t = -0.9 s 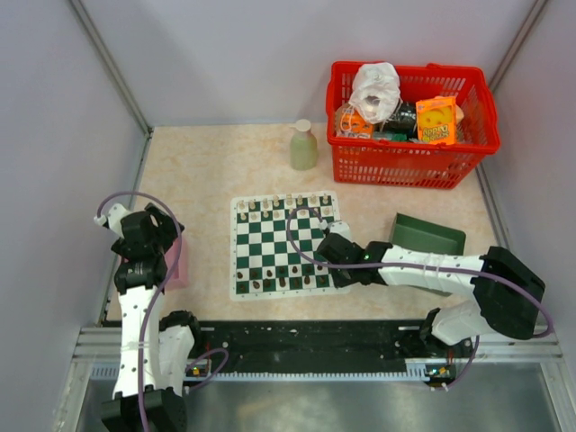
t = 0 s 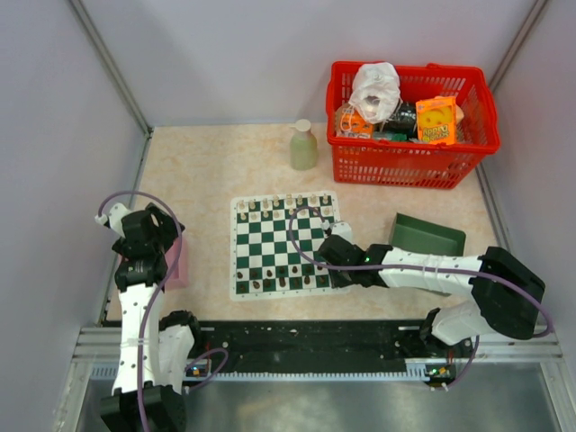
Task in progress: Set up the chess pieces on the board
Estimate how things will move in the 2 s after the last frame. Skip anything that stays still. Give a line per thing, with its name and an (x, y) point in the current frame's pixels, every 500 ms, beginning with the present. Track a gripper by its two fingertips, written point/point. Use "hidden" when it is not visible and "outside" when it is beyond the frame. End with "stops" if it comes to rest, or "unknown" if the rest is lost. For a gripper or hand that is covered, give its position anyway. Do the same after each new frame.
robot's left gripper: (151, 247)/(173, 223) (154, 247)/(176, 223) (162, 232)/(183, 209) (165, 221)/(187, 200) (169, 224)/(193, 205)
robot's right gripper: (332, 278)/(340, 276) (331, 256)/(361, 250) (400, 200)/(432, 214) (408, 220)/(440, 232) (404, 211)/(438, 217)

